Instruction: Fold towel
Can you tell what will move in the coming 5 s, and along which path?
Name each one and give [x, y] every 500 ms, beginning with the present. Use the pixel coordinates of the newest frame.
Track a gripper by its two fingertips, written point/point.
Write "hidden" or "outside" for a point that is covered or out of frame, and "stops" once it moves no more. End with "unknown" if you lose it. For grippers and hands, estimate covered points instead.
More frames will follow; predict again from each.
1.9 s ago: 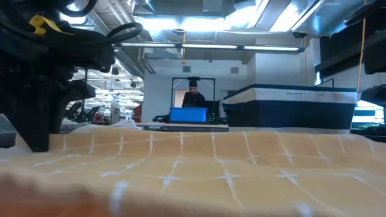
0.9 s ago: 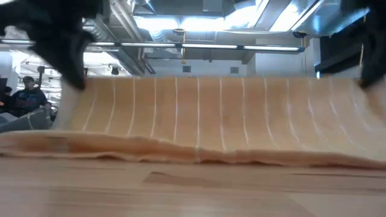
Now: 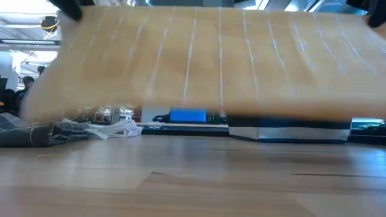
yellow checked towel: [211, 64] [221, 84] [205, 128] [190, 148] [190, 148] [193, 149] [194, 150] [194, 150] [193, 150] stops
robot's left gripper: [79, 19]/[79, 19] [106, 50]/[106, 50] outside outside [107, 104]/[102, 104] [87, 144]/[81, 147] [175, 60]/[173, 56] [219, 112]/[219, 110] [241, 142]/[242, 143] [288, 146]/[293, 148] [315, 157]/[323, 160]
robot's right gripper: [380, 23]/[380, 23] [334, 44]/[334, 44] outside outside [326, 106]/[313, 106] outside/[365, 158] outside outside outside outside [370, 144]/[374, 152]

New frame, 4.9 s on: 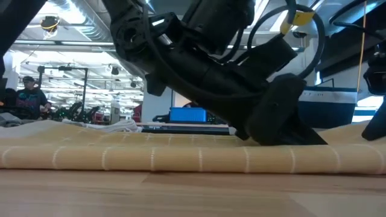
yellow checked towel: [190, 150] [196, 146] [199, 139] [198, 137] [197, 135] [198, 134] [196, 125] [196, 125] [196, 125] [188, 130] [180, 135]
robot's left gripper: [318, 152]/[325, 155] [310, 161]/[317, 164] [269, 110]/[272, 109] [236, 160]/[239, 163] [234, 108]/[237, 107] [114, 154]/[109, 157] [159, 155]/[158, 157] [81, 121]/[75, 122] [95, 153]/[91, 156] [97, 152]/[93, 156] [23, 115]/[10, 113]
robot's right gripper: [367, 142]/[372, 153] [342, 101]/[342, 104] [302, 88]/[303, 89] [277, 71]/[278, 73] [243, 65]/[244, 67] [245, 68]/[246, 71] [195, 64]/[196, 66] [190, 72]/[191, 74] [171, 77]/[173, 79] [158, 91]/[166, 102] [147, 64]/[164, 98]

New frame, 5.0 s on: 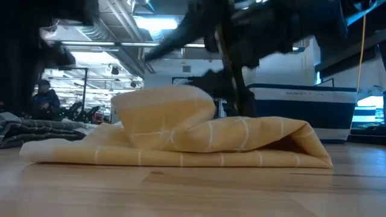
yellow checked towel: [180, 135] [174, 139] [170, 137] [168, 139] [166, 141] [165, 142] [158, 140] [148, 137] stops
robot's left gripper: [23, 115]/[10, 113] [142, 20]/[139, 10] [108, 134]/[105, 137] [123, 73]/[121, 68] [85, 161]/[80, 166] [149, 71]/[147, 71] [111, 149]/[110, 150] [86, 146]/[82, 145] [112, 93]/[111, 92] [104, 142]/[105, 144] [124, 135]/[125, 138]
robot's right gripper: [147, 64]/[164, 98] outside [208, 126]/[213, 131] [213, 142]/[219, 143] [225, 154]/[225, 151] [204, 57]/[207, 75] [233, 157]/[236, 149] [196, 139]/[199, 128] [237, 81]/[233, 82] [199, 159]/[205, 149] [195, 145]/[201, 137]

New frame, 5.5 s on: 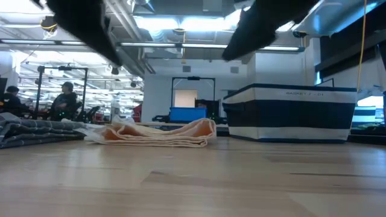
grey checked towel: [25, 131] [25, 131] [25, 131] [25, 131] [33, 131] [25, 131] [25, 74] [54, 56] [91, 45] [159, 61] [157, 96]
robot's left gripper: [119, 68]/[117, 67] [74, 61]/[47, 52] outside outside outside outside outside outside outside [156, 23]/[156, 23] [165, 79]/[165, 79]
robot's right gripper: [228, 52]/[221, 64] [313, 52]/[283, 68] [301, 80]/[276, 88] [301, 79]/[276, 88] [298, 77]/[275, 86] [302, 77]/[277, 87] [305, 72]/[277, 85] [305, 72]/[277, 85] [304, 69]/[276, 83] [302, 72]/[275, 84] [310, 71]/[280, 85]

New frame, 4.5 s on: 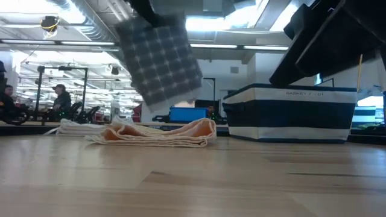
yellow checked towel: [152, 134] [152, 134] [153, 136] [154, 137] [150, 139] [141, 140] [136, 142] [134, 144] [133, 146] [149, 143] [165, 140]
grey checked towel: [159, 61] [157, 96] [172, 90] [174, 88] [173, 84] [166, 78] [156, 77] [135, 111] [125, 128] [151, 125] [177, 124]
robot's left gripper: [156, 23]/[156, 23] [165, 79]/[165, 79] [178, 65]/[178, 66] [177, 61]/[176, 61] [177, 54]/[176, 55] [166, 44]/[165, 44] [152, 35]/[150, 35] [146, 59]/[137, 61] [137, 61]/[116, 57] [152, 140]/[152, 144] [176, 96]/[179, 96]
robot's right gripper: [302, 72]/[275, 84] [310, 71]/[280, 85] [306, 71]/[278, 85] [255, 124]/[255, 119] [234, 147]/[240, 142] [233, 147]/[239, 141] [231, 147]/[238, 142] [232, 148]/[238, 143] [239, 154]/[243, 149] [293, 151]/[283, 146] [288, 149]/[280, 144]

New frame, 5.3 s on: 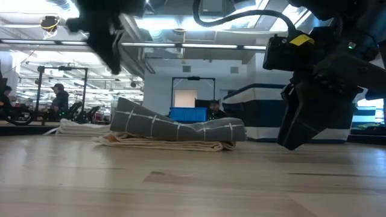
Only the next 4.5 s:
white striped towel: [100, 128] [100, 128] [100, 128] [101, 128] [101, 128] [116, 119] [135, 107] [151, 97] [162, 88] [171, 81]
robot's left gripper: [125, 71]/[123, 73] [97, 109]/[95, 114] [103, 127]/[100, 131] [100, 134]/[96, 138] [103, 139]/[99, 143] [104, 143]/[104, 143] [120, 105]/[120, 105] [158, 76]/[158, 76] [169, 60]/[169, 60] [173, 44]/[173, 44]
robot's right gripper: [287, 148]/[280, 144] [281, 145]/[275, 141] [280, 144]/[274, 140] [277, 143]/[272, 138] [274, 140]/[269, 137] [271, 138]/[266, 135] [275, 140]/[269, 137] stops

